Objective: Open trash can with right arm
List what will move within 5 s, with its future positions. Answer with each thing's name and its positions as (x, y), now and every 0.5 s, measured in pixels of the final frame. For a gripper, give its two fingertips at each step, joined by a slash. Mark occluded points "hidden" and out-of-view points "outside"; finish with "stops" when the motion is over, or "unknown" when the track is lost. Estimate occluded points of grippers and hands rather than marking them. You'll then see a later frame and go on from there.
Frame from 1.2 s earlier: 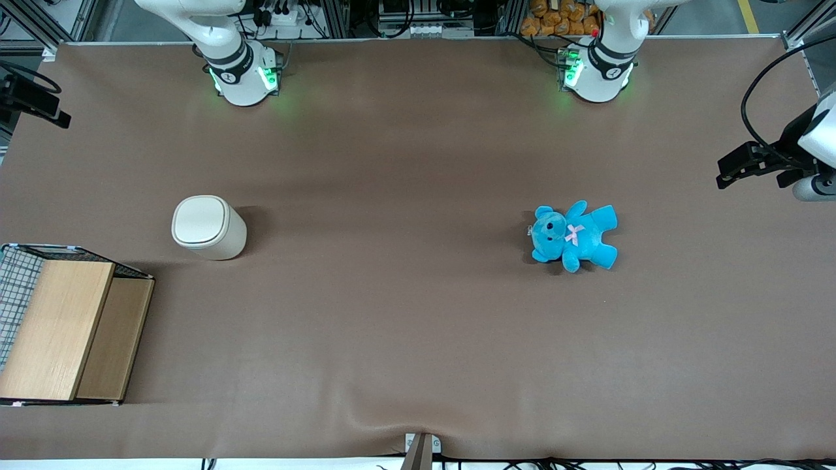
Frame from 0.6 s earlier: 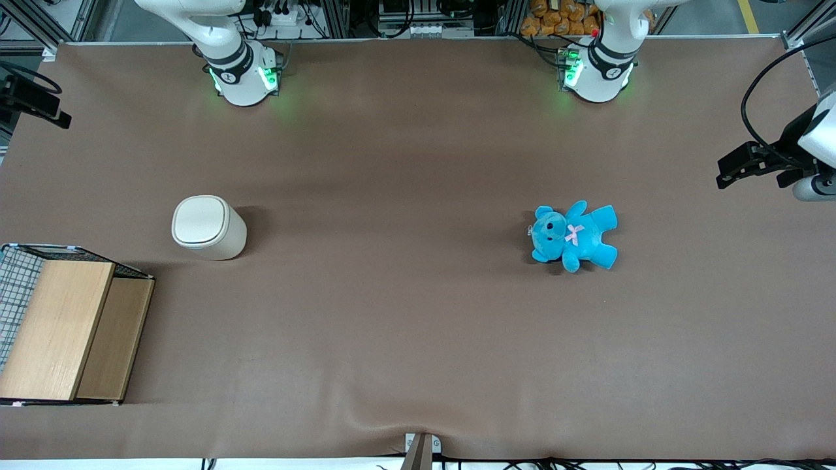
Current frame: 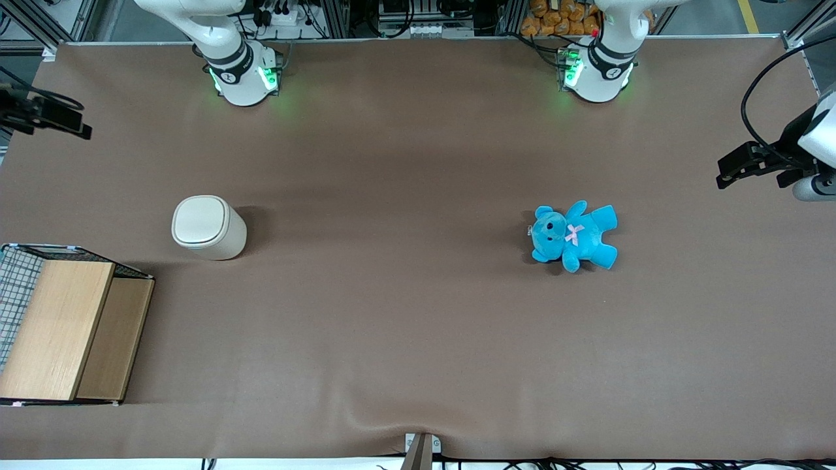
gripper: (37, 129)/(89, 134) (82, 149)/(124, 152) (134, 173)/(146, 174) (159, 196)/(159, 196) (174, 208)/(175, 208) (182, 210)/(183, 210) (185, 210)/(185, 210) (177, 212)/(178, 212) (131, 205)/(133, 205) (83, 160)/(91, 160) (24, 133)/(70, 135)

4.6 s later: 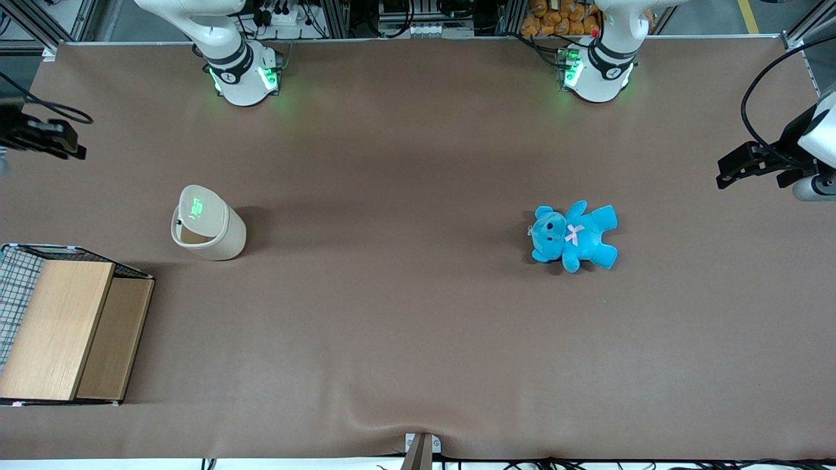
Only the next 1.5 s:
gripper: (68, 154)/(83, 154) (14, 128)/(67, 132) (3, 124)/(59, 131) (2, 124)/(58, 131)

